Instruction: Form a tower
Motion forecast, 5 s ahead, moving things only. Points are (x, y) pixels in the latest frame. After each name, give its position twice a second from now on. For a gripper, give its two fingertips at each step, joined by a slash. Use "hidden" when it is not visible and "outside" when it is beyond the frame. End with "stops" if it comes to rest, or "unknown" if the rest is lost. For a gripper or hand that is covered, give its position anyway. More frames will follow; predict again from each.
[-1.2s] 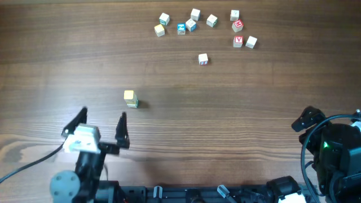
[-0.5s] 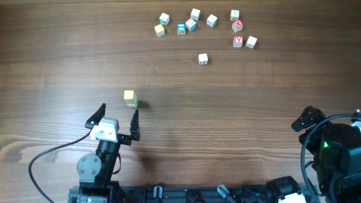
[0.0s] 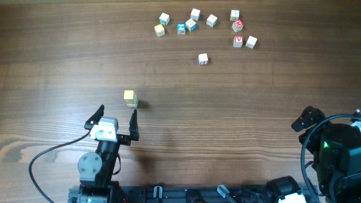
robot's right gripper: (308, 108)/(336, 134) (308, 108)/(336, 134) (309, 108)/(337, 135) (323, 99)/(339, 115) (289, 98)/(309, 109) (287, 98)/(309, 109) (284, 99)/(313, 108) stops

